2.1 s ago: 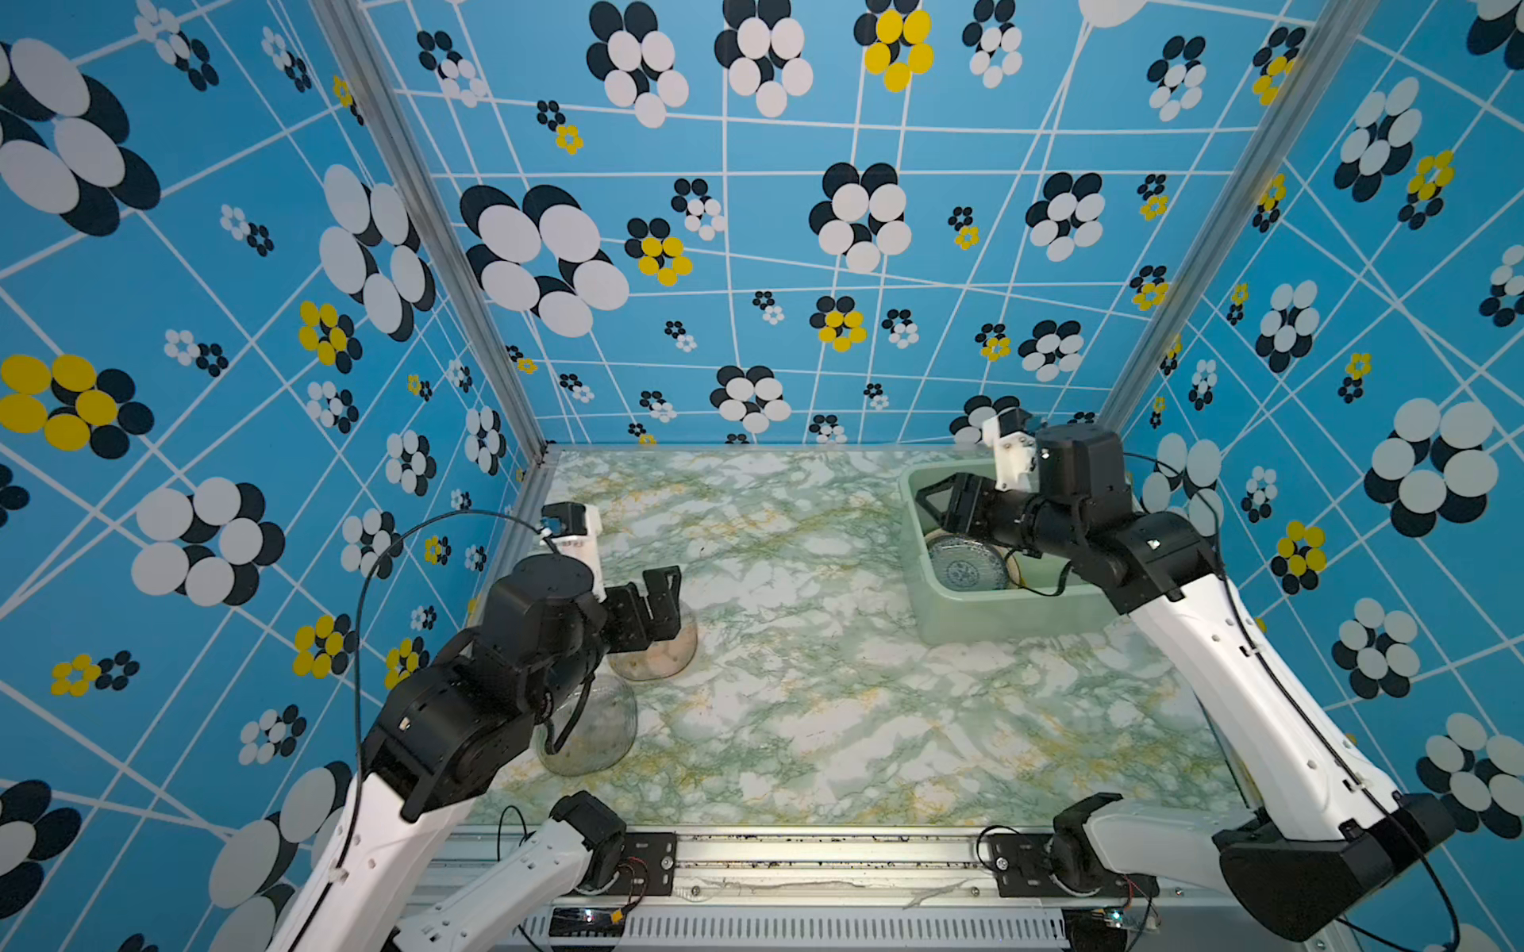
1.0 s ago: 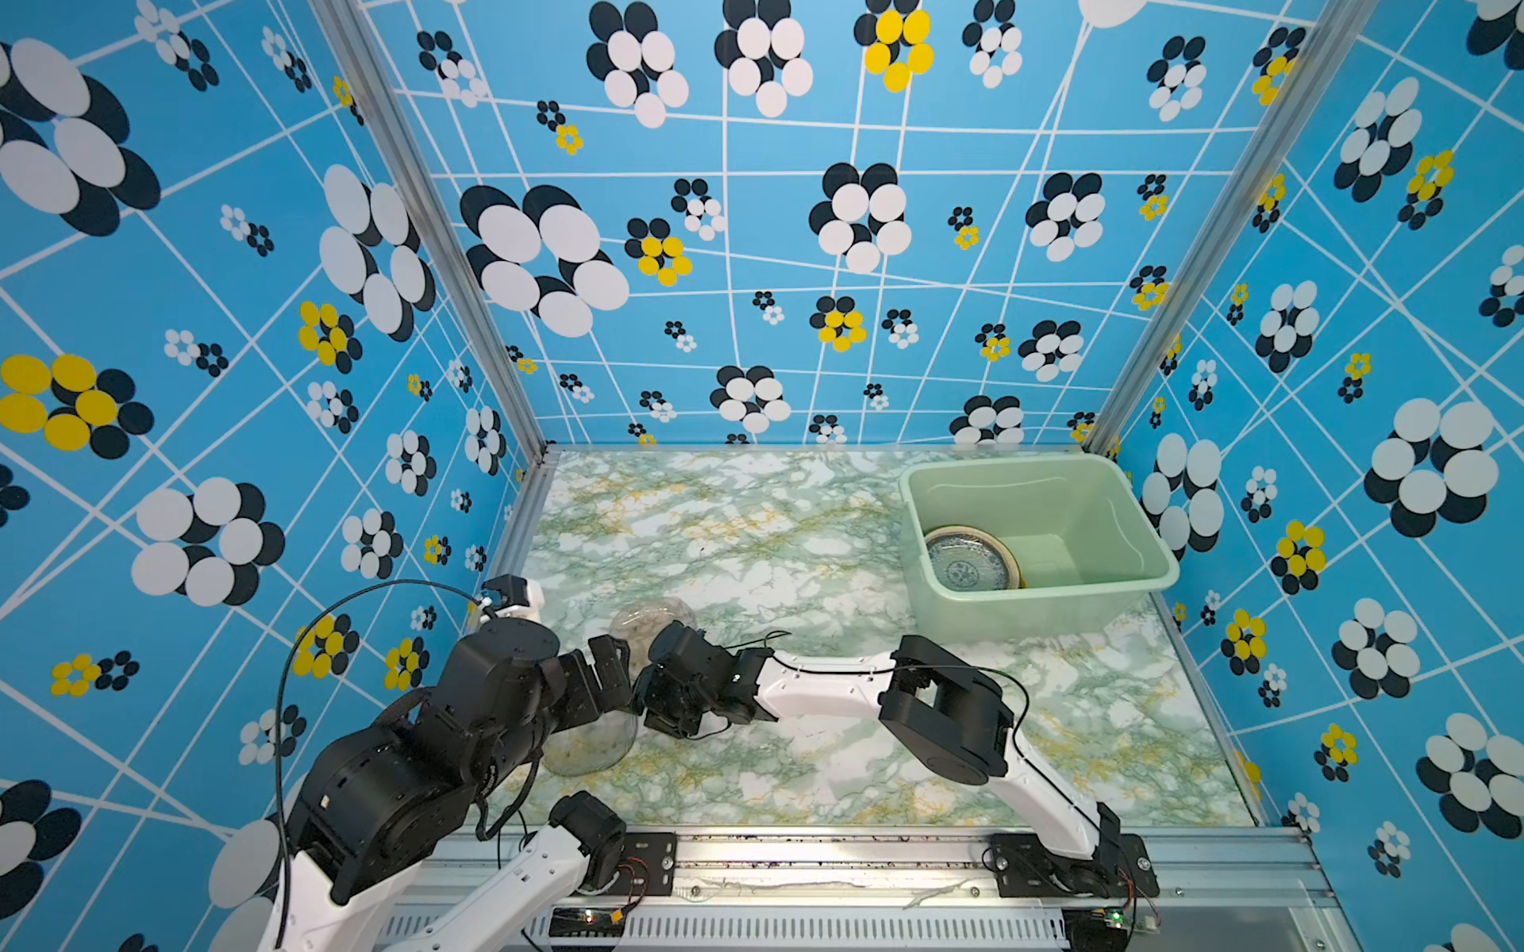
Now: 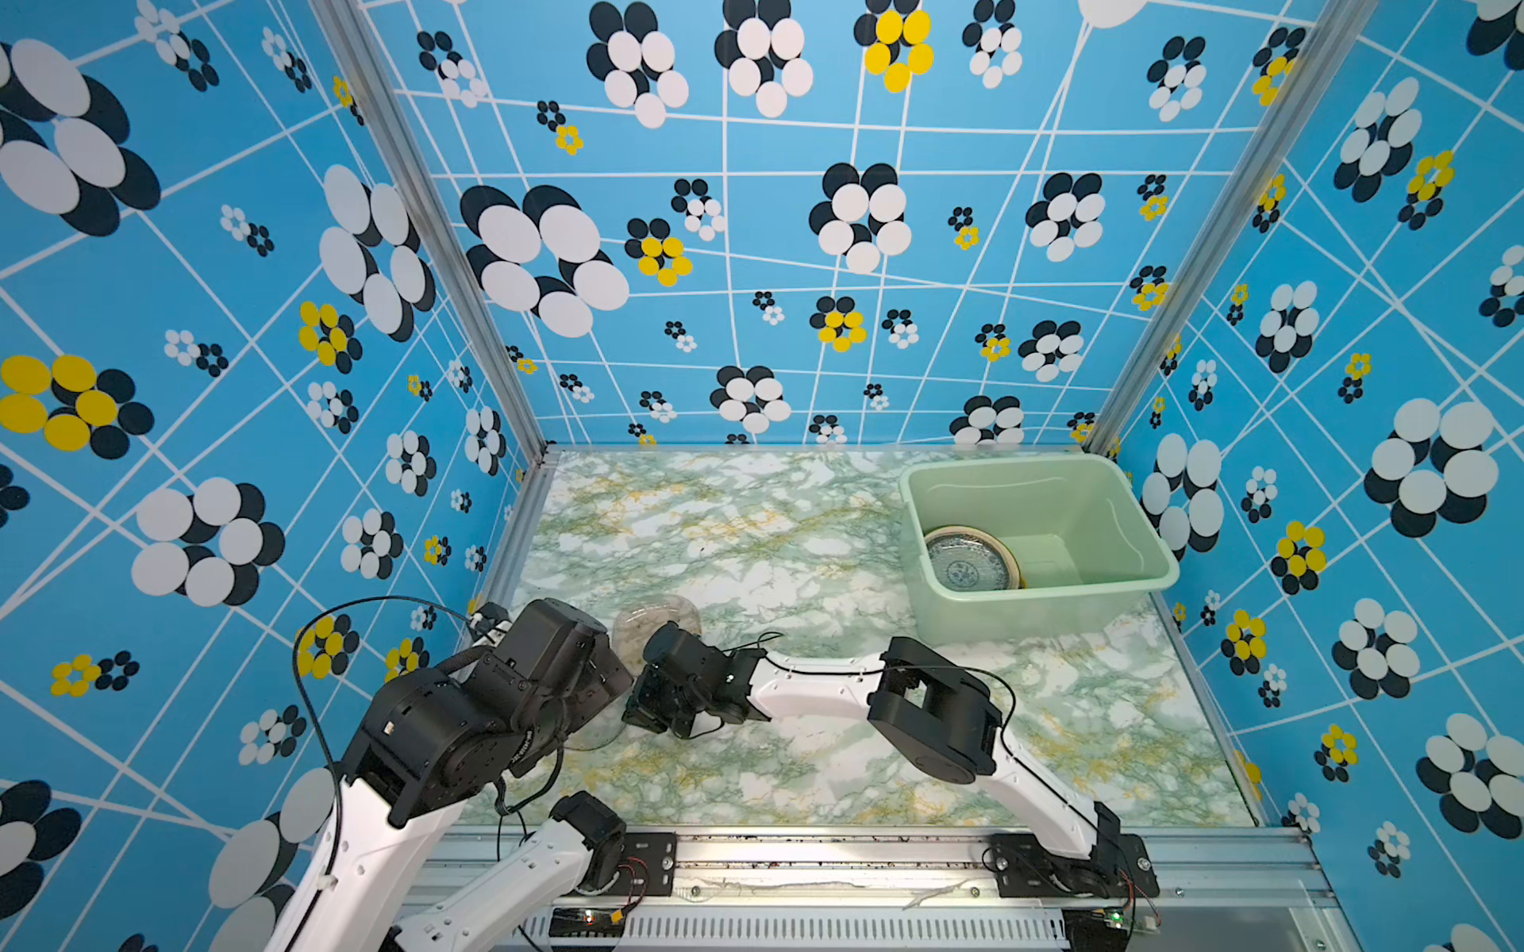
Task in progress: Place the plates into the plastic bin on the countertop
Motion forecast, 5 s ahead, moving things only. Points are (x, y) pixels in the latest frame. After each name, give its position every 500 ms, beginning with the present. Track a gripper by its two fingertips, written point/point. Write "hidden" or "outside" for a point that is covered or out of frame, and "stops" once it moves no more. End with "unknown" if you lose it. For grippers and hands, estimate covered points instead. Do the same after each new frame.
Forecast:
clear glass plate: (581, 709) (583, 685) (724, 579) (939, 525) (997, 532) (990, 549) (976, 557) (967, 564) (967, 564) hidden (967, 564)
robot's left gripper: (546, 722)/(616, 665) (548, 681)/(622, 637) (617, 602)/(688, 600) (696, 564)/(761, 594) (774, 551)/(828, 611) (818, 559)/(870, 617) (829, 549)/(883, 606) (785, 524)/(850, 572) (603, 545)/(680, 535) (598, 640)/(648, 588) (602, 669)/(642, 608)
robot's right gripper: (623, 716)/(624, 716) (620, 697)/(621, 698) (792, 572)/(793, 572) (1005, 523)/(1006, 523) (1046, 523)/(1048, 523) (1036, 533)/(1037, 533) (1019, 539)/(1028, 539) (1016, 522)/(1037, 526) (1014, 489)/(1034, 509) (842, 533)/(870, 540) (713, 609)/(741, 609)

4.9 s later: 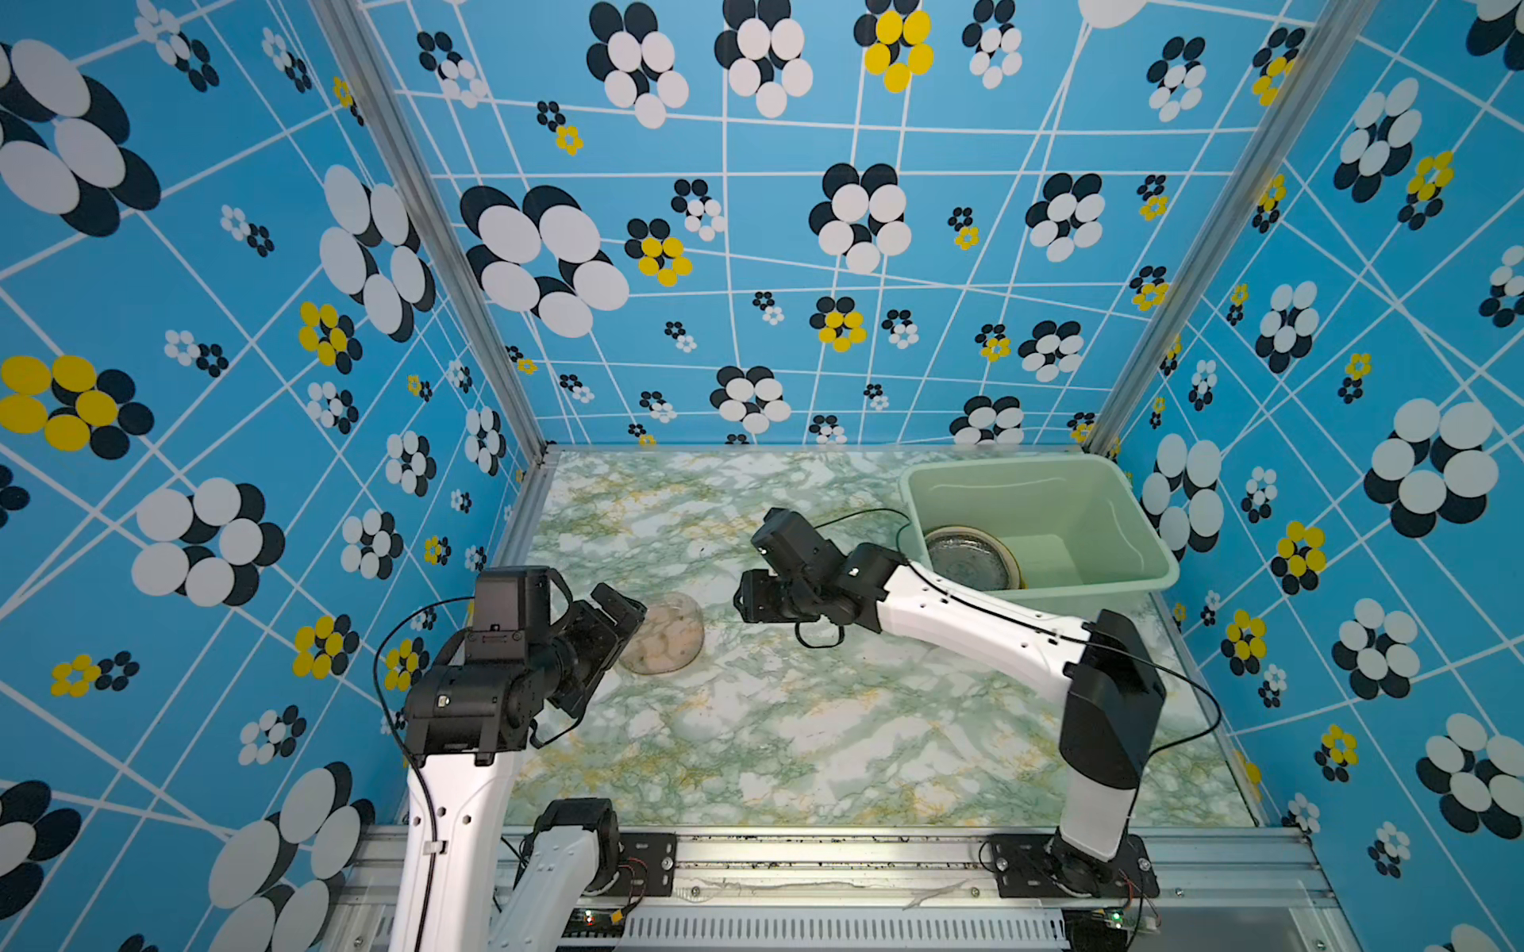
brown tinted glass plate: (655, 633) (655, 633) (655, 633) (653, 633) (659, 629) (695, 610) (840, 543) (975, 487) (1013, 503) (1013, 520) (992, 547)
robot's left gripper: (603, 668)/(643, 608) (602, 672)/(642, 611) (602, 672)/(642, 610) (602, 671)/(643, 611) (603, 668)/(645, 608) (609, 605)/(667, 584) (648, 554)/(713, 587) (789, 524)/(842, 591) (847, 533)/(893, 606) (865, 548)/(906, 619) (873, 548)/(913, 618)
robot's right gripper: (735, 600)/(764, 600) (684, 635)/(709, 634) (687, 641)/(704, 641) (684, 628)/(695, 628) (692, 626)/(693, 626) (724, 598)/(725, 598) (871, 510)/(873, 510) (1021, 493)/(1022, 494) (1065, 493)/(1066, 493) (1059, 513)/(1060, 513) (1036, 538)/(1037, 538)

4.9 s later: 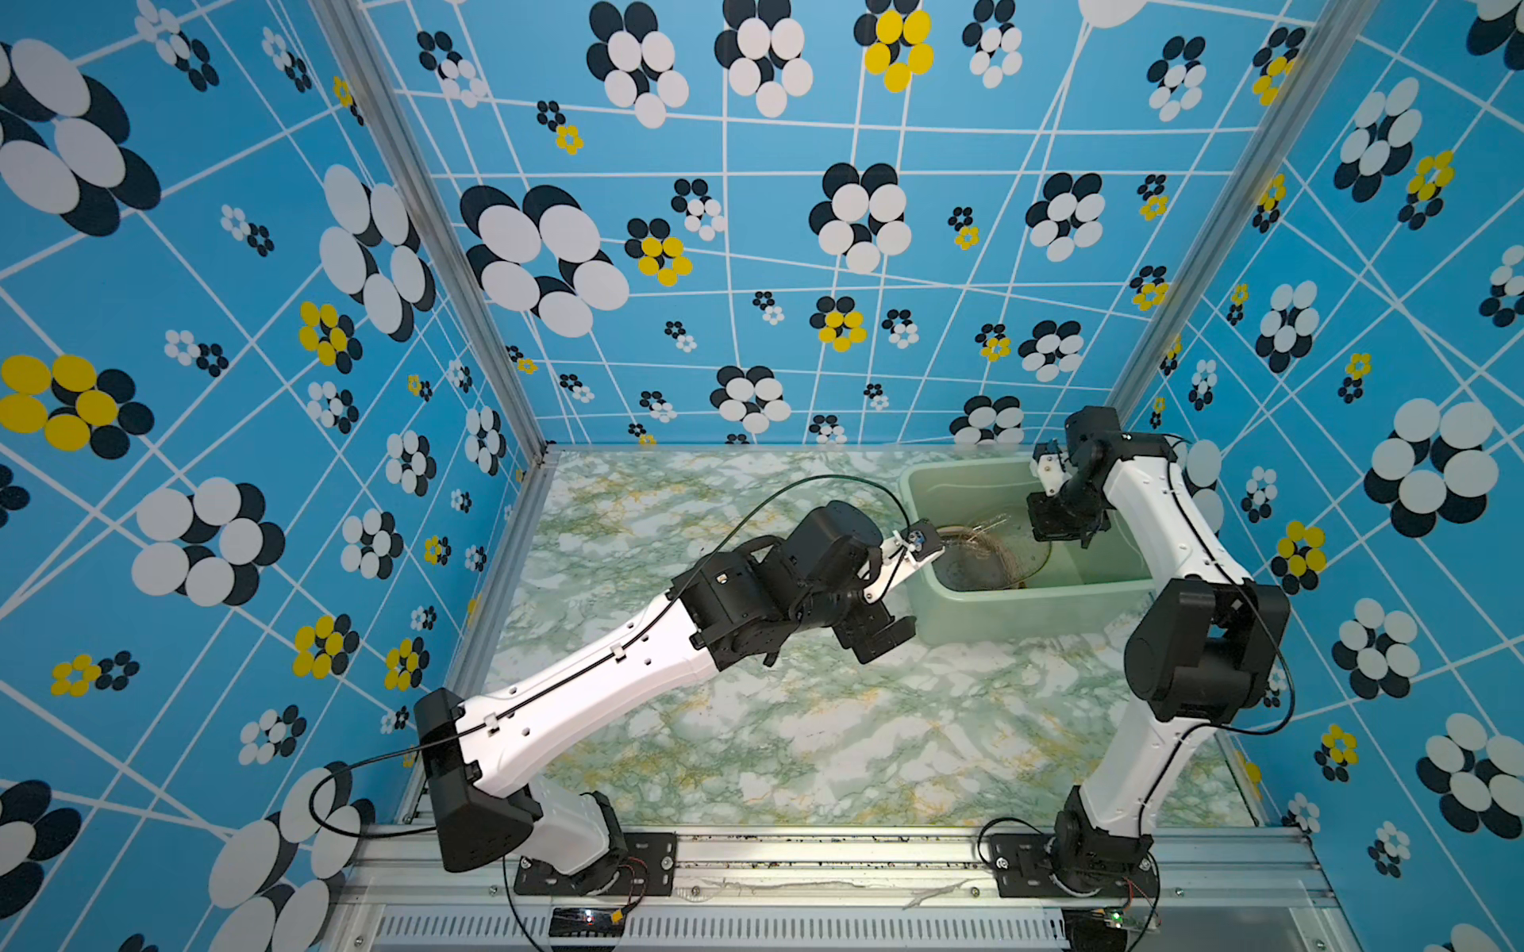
clear glass plate: (967, 564) (967, 564) (967, 564) (967, 564) (967, 564) (967, 564) (967, 564) (953, 571) (869, 586) (816, 606) (792, 621)
brown tinted glass plate: (995, 545) (979, 553) (967, 562) (967, 564) (967, 564) (967, 564) (967, 564) (953, 569) (869, 583) (816, 603) (792, 619)
green plastic bin: (1033, 545) (1033, 545) (1033, 545) (1033, 545) (1033, 545) (1033, 545) (1033, 545) (1021, 557) (931, 565) (872, 582) (845, 597)
patterned plate with tan rim: (969, 566) (969, 566) (969, 566) (969, 566) (969, 566) (969, 566) (969, 566) (955, 573) (873, 588) (820, 608) (797, 624)
robot's left gripper: (872, 550)/(911, 620) (874, 545)/(915, 615) (875, 547)/(915, 617) (854, 517)/(917, 564) (829, 520)/(892, 515) (892, 531)/(947, 524) (903, 539)/(929, 539) (897, 528)/(903, 528) (815, 544)/(820, 545) (701, 592)/(707, 592) (724, 582)/(730, 582)
robot's right gripper: (1042, 536)/(1043, 536) (1022, 546)/(1025, 546) (1005, 551)/(1026, 550) (1024, 486)/(1054, 492) (1048, 502)/(1080, 516) (1083, 494)/(1114, 513) (1083, 490)/(1113, 509) (1077, 494)/(1107, 513) (1079, 496)/(1109, 515) (1078, 498)/(1107, 517) (1074, 509)/(1102, 527)

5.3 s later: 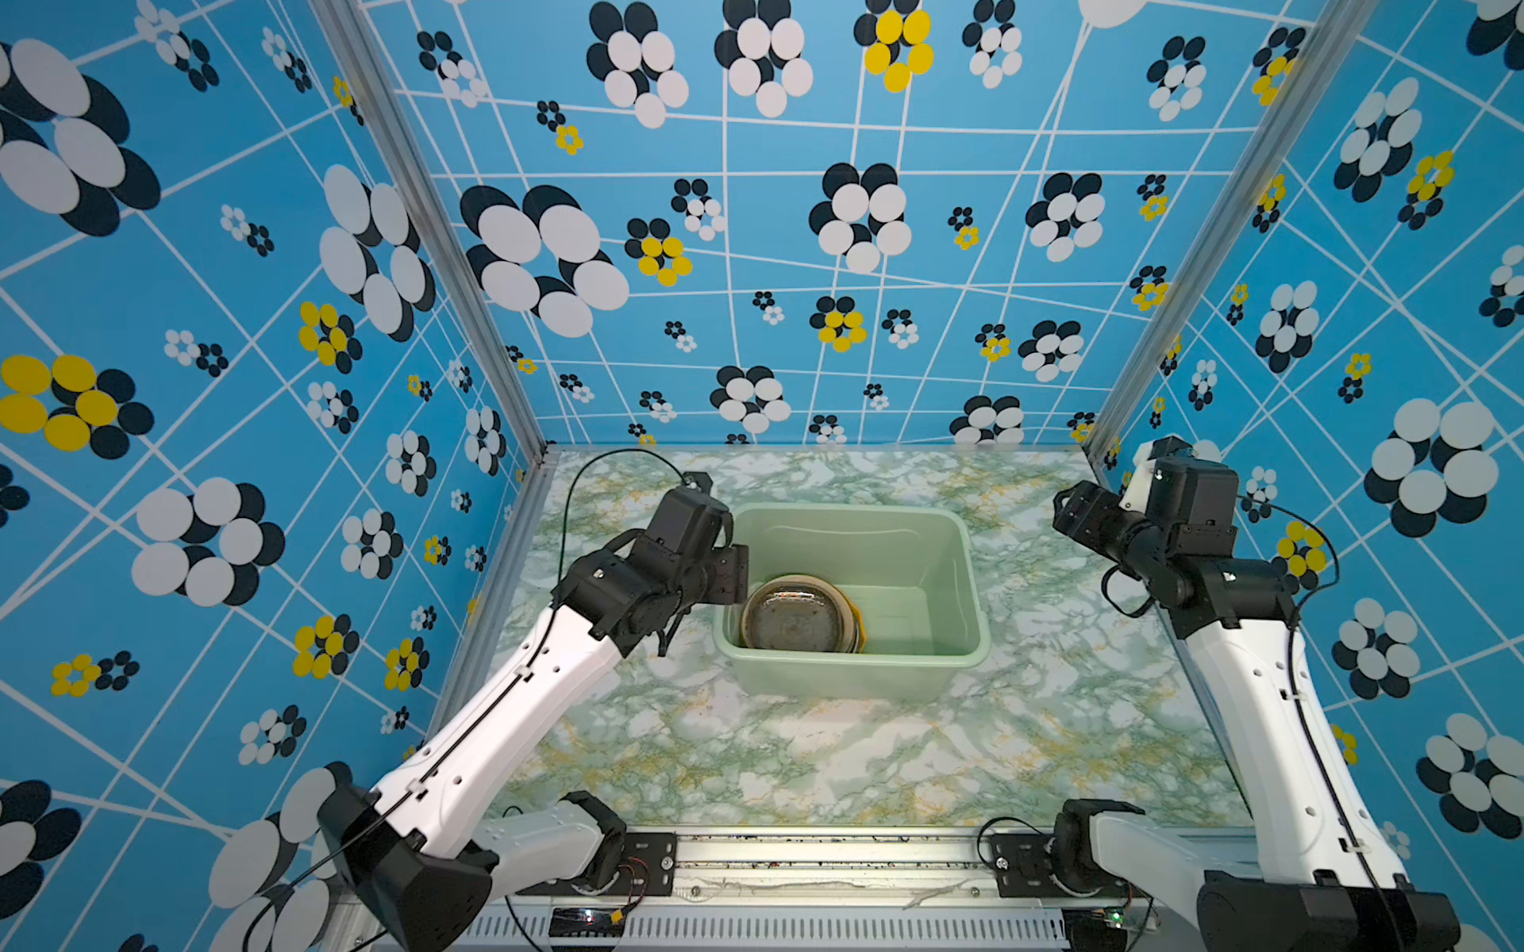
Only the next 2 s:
robot's left gripper: (689, 560)/(743, 564) (546, 549)/(613, 534) (563, 585)/(621, 568) (607, 580)/(663, 577) (606, 572)/(663, 570)
robot's right gripper: (1058, 497)/(1104, 521) (1031, 535)/(1078, 548) (1014, 579)/(1056, 587) (993, 574)/(1048, 580) (992, 572)/(1048, 578)

